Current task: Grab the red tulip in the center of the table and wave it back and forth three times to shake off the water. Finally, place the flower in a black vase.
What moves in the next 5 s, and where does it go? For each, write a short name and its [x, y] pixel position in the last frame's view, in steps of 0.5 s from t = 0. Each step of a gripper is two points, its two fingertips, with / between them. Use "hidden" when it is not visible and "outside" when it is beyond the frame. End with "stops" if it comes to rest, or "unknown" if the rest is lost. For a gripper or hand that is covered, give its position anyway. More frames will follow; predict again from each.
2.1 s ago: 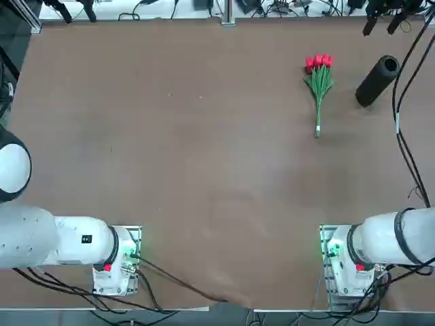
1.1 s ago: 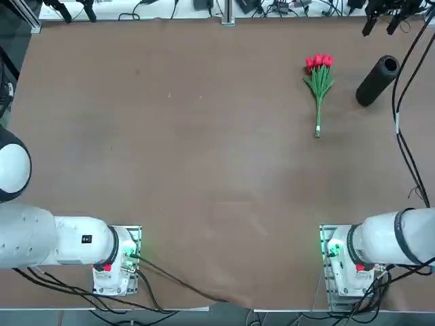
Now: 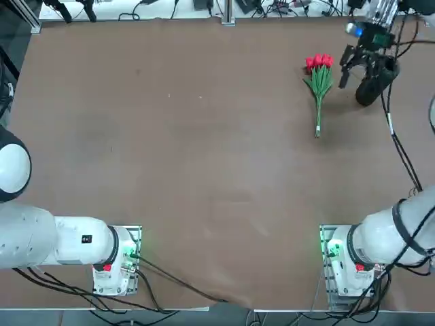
red tulip bunch: [319, 88] [319, 88] [319, 88] [319, 88] [320, 89] [321, 89] [322, 88] [328, 70] [348, 37] [374, 9] [405, 5]
right gripper: [341, 87]/[364, 92] [327, 95]/[343, 104] [322, 94]/[336, 103] [315, 96]/[330, 105] [317, 99]/[327, 105] [318, 102]/[324, 105] [319, 102]/[324, 104] [324, 85]/[330, 87] outside outside outside

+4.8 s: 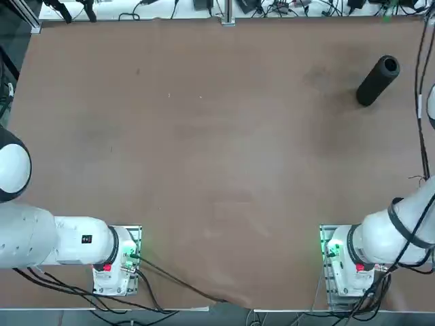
red tulip bunch: [389, 7] [421, 3] hidden [308, 8] [343, 7] [388, 7] [396, 7] [345, 8] [322, 9] [372, 8] [417, 8]

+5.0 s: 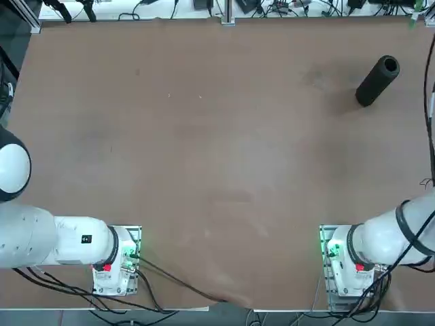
red tulip bunch: [417, 8] [391, 4] [308, 12] [319, 12] [402, 10] [422, 10] [428, 19] [425, 22] [415, 24] [411, 24] [407, 26]
right gripper: outside outside outside outside outside outside outside [425, 14]/[430, 18] [413, 20]/[419, 24] [409, 21]/[415, 25] [404, 23]/[412, 28]

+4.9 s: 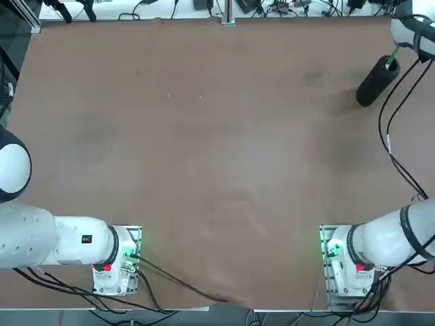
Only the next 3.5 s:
red tulip bunch: [408, 26] [405, 27] [402, 27] [398, 26] stops
right gripper: [406, 23]/[411, 27] [400, 21]/[414, 31] [395, 18]/[414, 32] [393, 13]/[411, 28] [397, 18]/[414, 29] [405, 37]/[431, 39] [381, 35]/[406, 34] [364, 35]/[389, 32]

